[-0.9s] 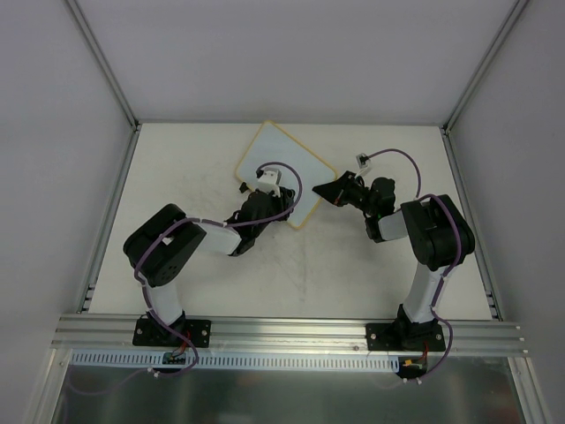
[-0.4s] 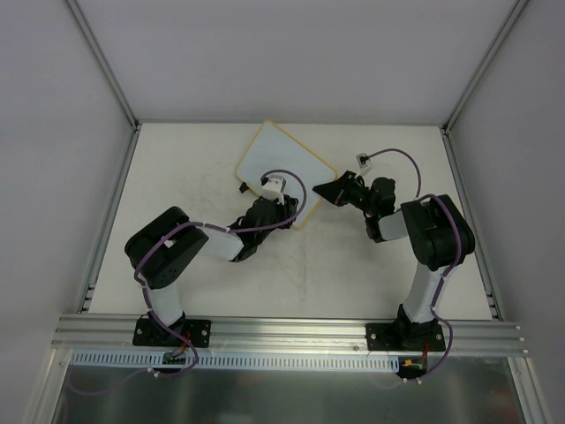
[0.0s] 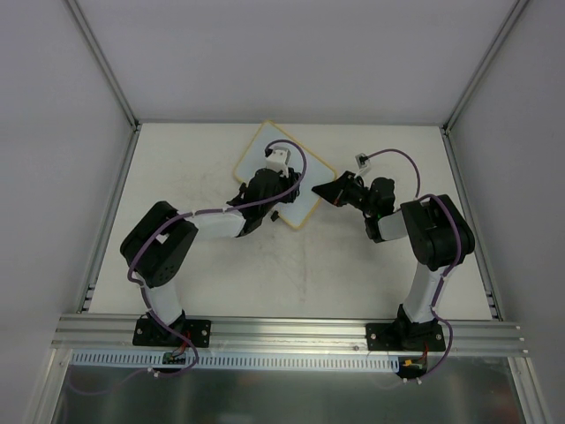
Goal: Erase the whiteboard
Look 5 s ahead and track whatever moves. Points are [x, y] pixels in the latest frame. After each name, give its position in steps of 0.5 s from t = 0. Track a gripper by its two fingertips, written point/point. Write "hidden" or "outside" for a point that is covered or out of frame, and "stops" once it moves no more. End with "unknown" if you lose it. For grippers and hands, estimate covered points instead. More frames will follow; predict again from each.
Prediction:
black eraser: [296, 181] [300, 159] [296, 169] [289, 192] [283, 203] [251, 205] [229, 223] [228, 234] stops
left gripper: [297, 175]/[294, 189] [301, 152]/[298, 166] [297, 162]/[294, 176] [290, 185]/[288, 200] [284, 196]/[282, 210] [251, 198]/[252, 212] [228, 216]/[231, 229] [227, 227]/[229, 240] [224, 211]/[229, 236] [218, 195]/[227, 231] [208, 195]/[220, 228]
right gripper: [312, 189]/[315, 192] [312, 189]/[315, 192] [312, 189]/[315, 192] [311, 189]/[315, 192] [311, 190]/[314, 192] [311, 190]/[314, 193] [311, 190]/[314, 193] [311, 190]/[314, 193] [309, 190]/[316, 194] [308, 190]/[320, 197] [315, 191]/[329, 200]

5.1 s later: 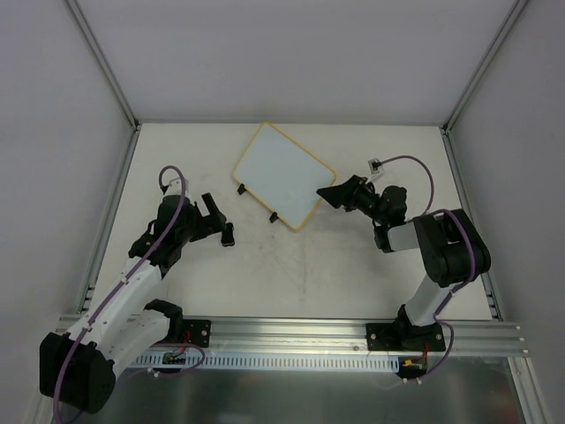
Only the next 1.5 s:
left gripper: [206, 194]/[218, 228] [198, 202]/[215, 232] [199, 209]/[215, 239] [197, 213]/[213, 242]
right gripper: [317, 191]/[331, 201] [344, 189]/[358, 212] [358, 222]/[366, 245] [357, 234]/[365, 255]

